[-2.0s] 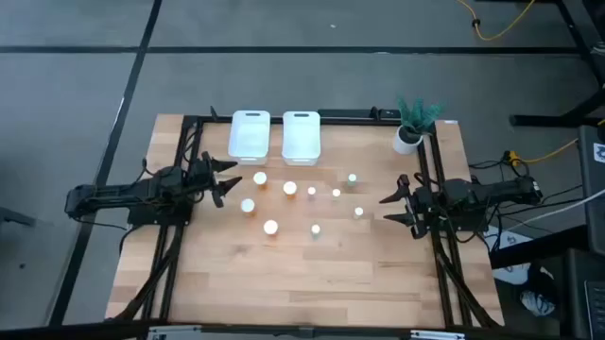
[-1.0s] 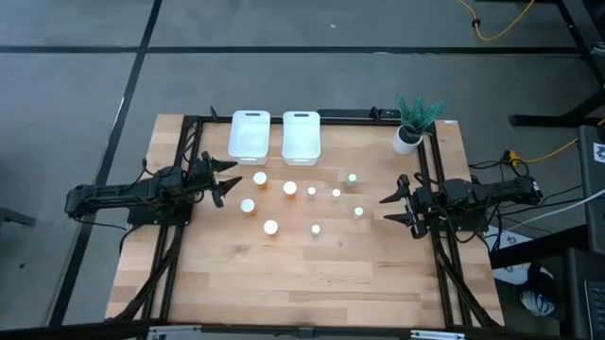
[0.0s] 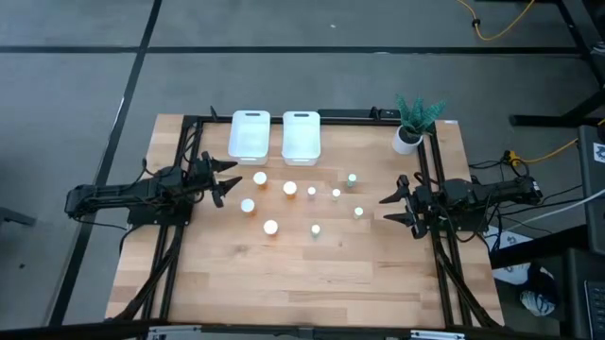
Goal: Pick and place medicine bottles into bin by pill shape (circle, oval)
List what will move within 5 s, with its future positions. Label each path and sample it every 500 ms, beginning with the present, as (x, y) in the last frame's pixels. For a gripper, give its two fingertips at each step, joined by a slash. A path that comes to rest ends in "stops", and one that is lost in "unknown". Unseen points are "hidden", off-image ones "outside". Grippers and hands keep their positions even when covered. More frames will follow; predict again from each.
small yellow bottle with white cap: (358, 213) (358, 213) (358, 213) (358, 213) (357, 213) (356, 213) (346, 200) hidden hidden hidden hidden
robot's right gripper: (384, 217)/(380, 203) (386, 208)/(381, 197) (377, 202)/(375, 189) (373, 217)/(374, 205) (362, 222)/(362, 210) (352, 220)/(353, 208) (347, 208)/(348, 202) (324, 154)/(326, 147) (301, 127)/(303, 121) (292, 127)/(294, 122) (291, 129)/(294, 124)

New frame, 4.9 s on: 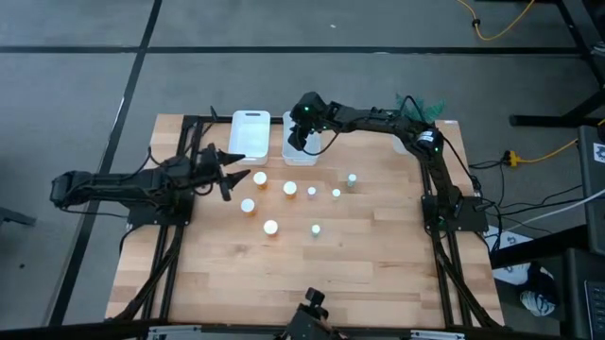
small teal bottle with white cap: (352, 180) (352, 180) (352, 180) (352, 180) (352, 180) (352, 180) (352, 180) (352, 180) (349, 179) (342, 173) (339, 170)
robot's right gripper: (291, 128)/(294, 124) (290, 129)/(293, 124) (290, 130)/(294, 124) (291, 124)/(296, 118) (325, 157)/(328, 149) (356, 174)/(360, 165) (358, 197)/(363, 190) (355, 189)/(359, 182) (348, 185)/(353, 177) (348, 180)/(353, 172) (344, 168)/(350, 161)

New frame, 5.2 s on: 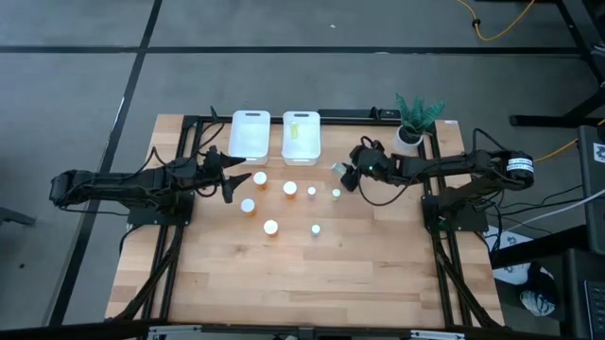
robot's right gripper: (342, 164)/(350, 155) (336, 158)/(343, 150) (334, 170)/(340, 161) (334, 172)/(339, 163) (337, 165)/(340, 162) (323, 139)/(326, 135) (301, 126)/(303, 122) (306, 128)/(309, 125) (306, 129)/(309, 126) (292, 124)/(295, 121) (301, 125)/(304, 122)

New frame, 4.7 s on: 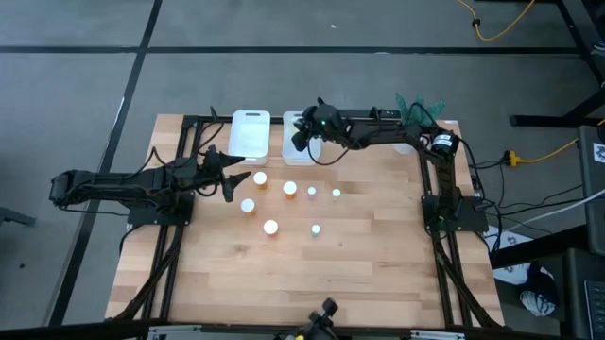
robot's right gripper: (295, 123)/(298, 120) (300, 126)/(303, 123) (299, 128)/(302, 125) (296, 133)/(299, 129) (296, 133)/(301, 128) (293, 132)/(298, 126) (320, 158)/(323, 148) (350, 203)/(352, 194) (345, 201)/(348, 193) (337, 200)/(340, 191) (333, 196)/(336, 188)

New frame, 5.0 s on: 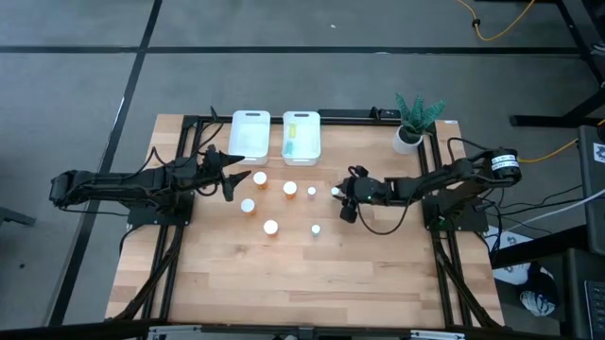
small yellow bottle with white cap: (336, 194) (334, 187) (317, 141) (305, 130) (301, 129) (297, 127) (299, 130) stops
robot's right gripper: (333, 196)/(336, 188) (332, 194)/(334, 188) (315, 135)/(319, 129) (304, 128)/(307, 123) (297, 121)/(301, 117) (296, 123)/(300, 119) (296, 125)/(301, 119) (308, 134)/(313, 128) (327, 193)/(328, 184) (318, 197)/(318, 188) (312, 198)/(312, 189)

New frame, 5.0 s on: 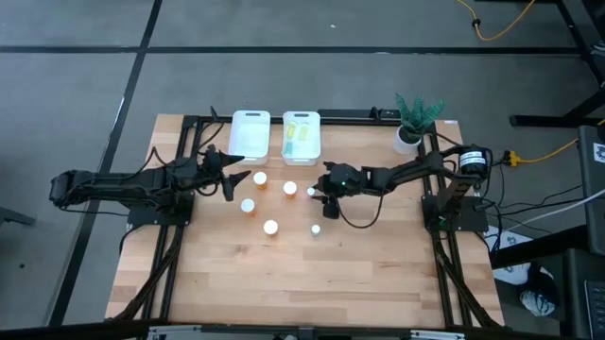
small purple bottle with white cap: (311, 193) (311, 193) (311, 192) (310, 187) (306, 171) (299, 151) (294, 136) (298, 139) stops
robot's right gripper: (312, 198)/(312, 189) (309, 196)/(309, 187) (309, 196)/(309, 187) (307, 194)/(307, 186) (299, 165)/(301, 158) (295, 135)/(297, 129) (291, 137)/(293, 131) (294, 138)/(297, 132) (295, 139)/(298, 132) (301, 141)/(304, 132) (333, 203)/(333, 193)

